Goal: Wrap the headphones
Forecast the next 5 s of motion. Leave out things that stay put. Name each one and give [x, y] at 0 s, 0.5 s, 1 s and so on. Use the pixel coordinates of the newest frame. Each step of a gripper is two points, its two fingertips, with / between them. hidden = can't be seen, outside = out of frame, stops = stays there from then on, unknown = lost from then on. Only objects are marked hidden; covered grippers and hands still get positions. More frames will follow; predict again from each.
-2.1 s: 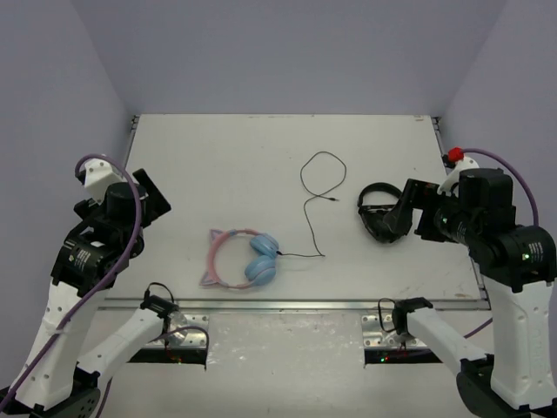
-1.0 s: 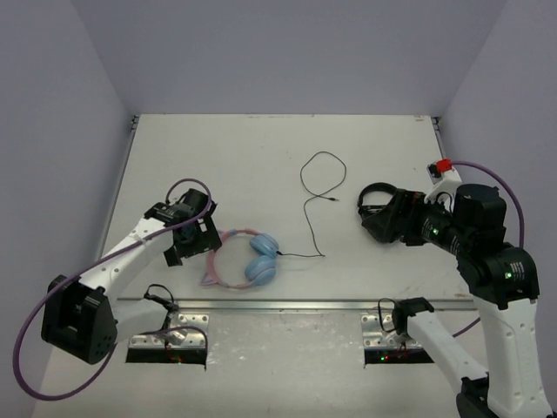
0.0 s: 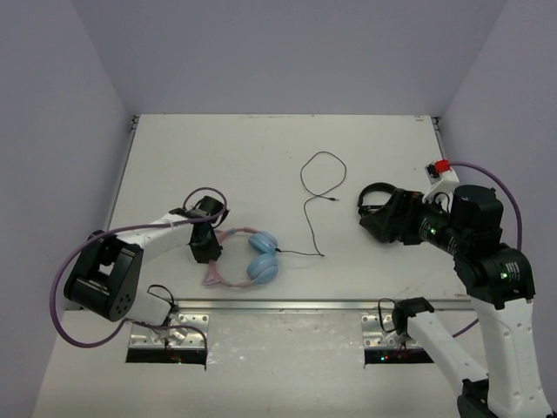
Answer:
pink and blue cat-ear headphones: [245, 257] [246, 232] [247, 200] [250, 173] [257, 160] [253, 145] [241, 159] [252, 207] [289, 230] [299, 234] [304, 223]
thin black audio cable: [316, 199] [318, 187] [320, 180] [319, 171] [318, 168] [316, 161] [322, 163] [335, 187] [329, 213] [332, 223] [336, 221]
robot's left gripper: [211, 261]/[213, 260] [215, 252]/[217, 252] [208, 214]/[210, 214] [215, 194]/[216, 193] [222, 177]/[223, 176] [222, 162]/[223, 161] [186, 177]/[187, 177] [217, 209]/[219, 209] [263, 213]/[264, 214] [275, 212]/[276, 213] [277, 202]/[277, 202]
robot's right gripper: [363, 220]/[390, 220] [348, 218]/[370, 216] [333, 203]/[353, 189] [323, 181]/[340, 170] [312, 155]/[313, 155] [299, 143]/[302, 140] [339, 148]/[339, 148] [350, 152]/[350, 152] [330, 189]/[330, 189] [327, 195]/[327, 195] [329, 202]/[329, 202]

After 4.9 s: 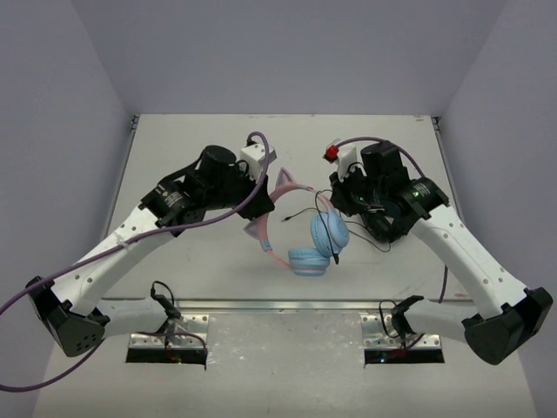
pink and blue cat-ear headphones: [299, 228] [308, 199] [285, 125] [245, 76] [220, 92] [220, 142] [249, 200] [264, 228] [268, 236] stops
thin black audio cable: [334, 224] [331, 203] [293, 143] [257, 125] [239, 149] [252, 181] [270, 210] [275, 221] [279, 228] [284, 228] [290, 230]
robot's left gripper: [272, 206]/[273, 206] [282, 190]/[283, 191] [262, 144]/[263, 144] [202, 98]/[204, 97] [173, 112]/[174, 111] [168, 156]/[169, 155] [228, 195]/[229, 195] [232, 216]/[233, 216] [237, 223]/[238, 223] [241, 223]/[242, 224] [239, 219]/[240, 219]
robot's right gripper: [330, 202]/[330, 202] [316, 205]/[318, 204] [275, 198]/[279, 194] [251, 220]/[251, 220] [256, 245]/[256, 245] [248, 213]/[248, 213] [256, 183]/[256, 183] [270, 177]/[270, 177] [279, 170]/[279, 170] [289, 165]/[289, 165] [310, 171]/[310, 171]

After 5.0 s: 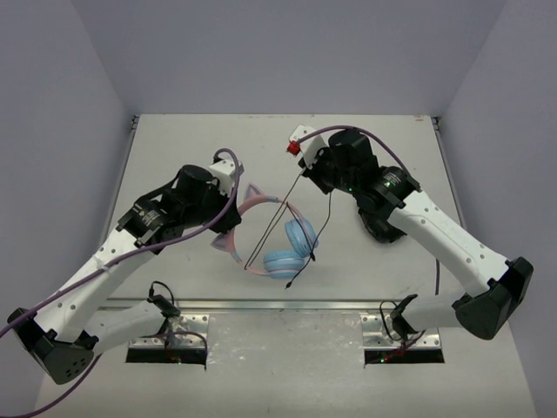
pink and blue cat-ear headphones: [269, 236] [270, 222] [267, 157] [248, 110] [236, 95] [220, 105] [238, 157] [269, 221] [284, 247] [282, 250] [278, 251]
thin black audio cable: [290, 231] [287, 216] [273, 162] [248, 121] [237, 110] [227, 123] [247, 169] [277, 223] [289, 244] [286, 248] [281, 250]
robot's left gripper: [239, 219]/[240, 219] [239, 203]/[240, 204] [223, 149]/[224, 149] [199, 117]/[201, 116] [185, 110]/[187, 109] [178, 123]/[179, 122] [199, 153]/[200, 153] [255, 221]/[256, 221] [258, 227]/[259, 228] [253, 225]/[254, 226] [249, 222]/[251, 223]
robot's right gripper: [310, 171]/[310, 171] [305, 193]/[305, 193] [268, 187]/[269, 186] [230, 194]/[230, 194] [230, 217]/[230, 217] [253, 226]/[253, 226] [251, 223]/[251, 223] [283, 219]/[283, 219] [302, 213]/[302, 213] [302, 214]/[302, 212] [299, 222]/[299, 221]

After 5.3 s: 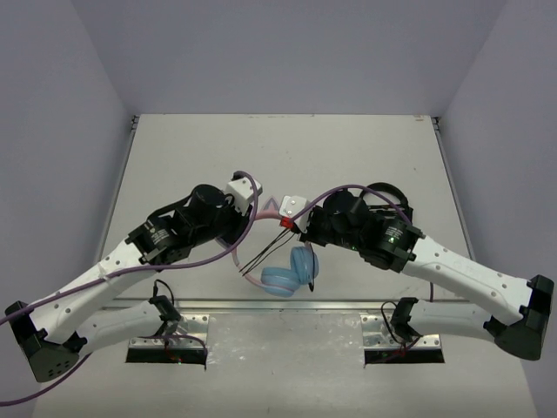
pink and blue cat-ear headphones: [275, 253] [274, 257] [278, 256] [286, 245] [290, 236] [290, 242] [293, 251] [300, 259] [302, 263] [301, 259] [302, 253]
thin black audio cable: [278, 252] [277, 256] [281, 254] [289, 242] [294, 233] [295, 240] [299, 250] [306, 259] [309, 263] [308, 259] [309, 253]
robot's left gripper: [249, 221]/[251, 223] [249, 221]/[251, 223] [262, 219]/[263, 221] [269, 208]/[270, 210] [272, 200]/[273, 202] [277, 207]/[278, 208] [285, 215]/[285, 217] [302, 226]/[302, 227] [302, 226]/[302, 227] [300, 220]/[300, 222] [297, 216]/[298, 217]
robot's right gripper: [298, 224]/[299, 221] [300, 234]/[300, 234] [308, 238]/[315, 226] [313, 241]/[324, 230] [330, 234]/[351, 229] [348, 195]/[373, 197] [313, 202]/[330, 192] [310, 215]/[322, 198] [301, 225]/[307, 210] [311, 206]/[324, 192] [320, 214]/[334, 209]

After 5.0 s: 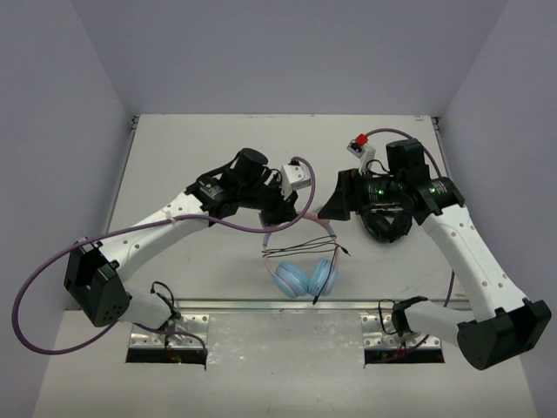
pink and blue cat-ear headphones: [301, 254] [311, 241] [314, 239] [319, 234] [320, 225] [326, 190] [343, 156] [353, 152] [364, 151] [369, 153] [370, 154]
thin black audio cable: [308, 253] [318, 240] [321, 238] [325, 233] [325, 224] [332, 191] [348, 158] [357, 153] [367, 150] [371, 150] [372, 152]
robot's left gripper: [297, 216]/[298, 217] [306, 205]/[306, 206] [309, 203]/[309, 205] [311, 200]/[312, 201] [305, 162]/[325, 181] [265, 125]/[299, 131] [241, 199]/[270, 207] [241, 227]/[266, 237] [244, 245]/[267, 255] [246, 249]/[268, 260] [245, 257]/[267, 265]
robot's right gripper: [320, 214]/[334, 209] [331, 213]/[342, 209] [335, 216]/[341, 213] [340, 212]/[340, 211] [341, 207]/[342, 206] [349, 167]/[350, 167] [371, 138]/[372, 137] [373, 129]/[373, 129] [387, 125]/[387, 125] [387, 125]/[390, 123] [379, 135]/[391, 128]

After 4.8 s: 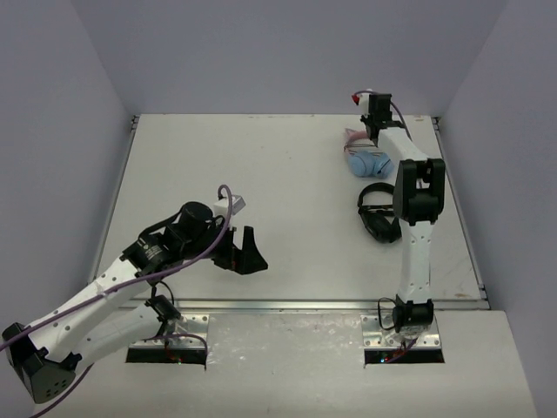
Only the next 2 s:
robot's left gripper: [245, 257]/[267, 265] [237, 240]/[264, 245] [218, 148]/[253, 145] [151, 168]/[188, 156] [140, 192]/[176, 178]
robot's right gripper: [385, 129]/[390, 125] [364, 122]/[390, 111] [389, 122]/[430, 121] [419, 221]/[462, 223] [424, 229]/[467, 232]

